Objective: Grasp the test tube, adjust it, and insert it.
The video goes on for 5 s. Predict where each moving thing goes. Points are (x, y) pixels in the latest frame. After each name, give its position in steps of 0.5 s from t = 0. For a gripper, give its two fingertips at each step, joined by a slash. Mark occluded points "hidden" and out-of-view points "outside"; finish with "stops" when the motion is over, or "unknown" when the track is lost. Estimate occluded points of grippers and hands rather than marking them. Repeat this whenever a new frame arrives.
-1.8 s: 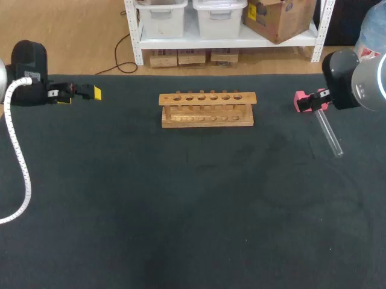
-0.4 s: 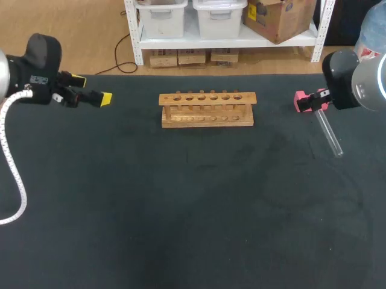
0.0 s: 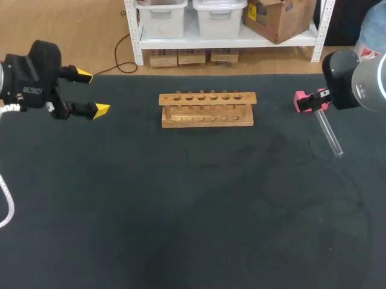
robot's right gripper: (300, 105)/(330, 93) (300, 105)/(330, 93) (300, 105)/(330, 93) (300, 105)/(330, 93) (301, 106)/(331, 93) (300, 108)/(333, 96) (311, 103)/(345, 96) (316, 110)/(348, 101) (311, 116)/(342, 106) (309, 118)/(339, 108) (306, 123)/(336, 112)

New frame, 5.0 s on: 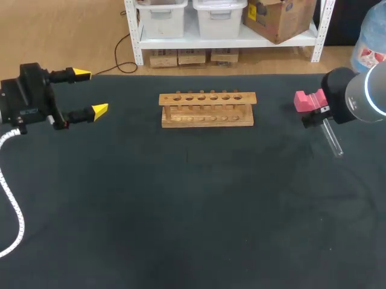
clear glass test tube: (326, 125) (326, 125) (326, 125) (326, 125) (326, 125) (326, 125) (326, 125) (327, 125) (329, 123) (329, 116) (323, 108)
robot's right gripper: (306, 123)/(336, 112) (305, 120)/(335, 110) (311, 126)/(341, 116) (314, 132)/(345, 122) (314, 135)/(341, 126) (313, 132)/(338, 124) (317, 131)/(334, 125) (320, 130)/(331, 127) (323, 129)/(330, 127) (324, 120)/(331, 118) (316, 112)/(323, 111)

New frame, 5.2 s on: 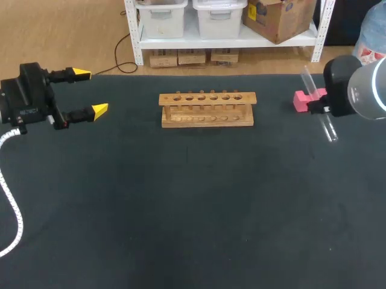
clear glass test tube: (319, 105) (298, 115) (277, 115) (262, 110) (252, 109) (243, 112) (241, 112) (241, 112) (240, 111) stops
robot's right gripper: (312, 109)/(320, 108) (297, 120)/(305, 118) (272, 117)/(280, 116) (253, 115)/(260, 114) (248, 111)/(256, 109) (239, 115)/(247, 114) stops

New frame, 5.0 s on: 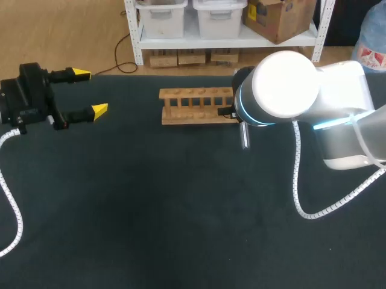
clear glass test tube: (242, 109) (250, 98) (257, 87) (259, 72) (253, 60) (242, 52) (236, 52) (229, 55) (230, 58) (230, 62) (229, 66)
robot's right gripper: (238, 114)/(246, 113) (243, 109)/(250, 108) (252, 90)/(260, 89) (251, 76)/(259, 75) (245, 65)/(253, 64) (234, 57)/(242, 57) (229, 57)/(237, 57) (222, 59)/(230, 59) (222, 61)/(230, 61) (226, 63)/(234, 63) (225, 64)/(233, 64)

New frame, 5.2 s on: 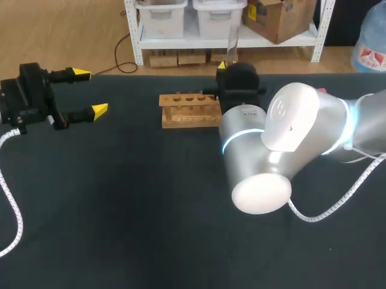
clear glass test tube: (229, 67) (228, 73) (228, 79) (227, 82) (228, 82) (228, 84) stops
robot's right gripper: (225, 66)/(233, 66) (223, 71)/(231, 71) (223, 79)/(231, 78) (223, 83)/(231, 82) (223, 84)/(231, 84) (217, 85)/(241, 83) (217, 83)/(251, 79) (229, 87)/(265, 80) (225, 87)/(261, 81) (225, 87)/(260, 80) (238, 90)/(274, 83)

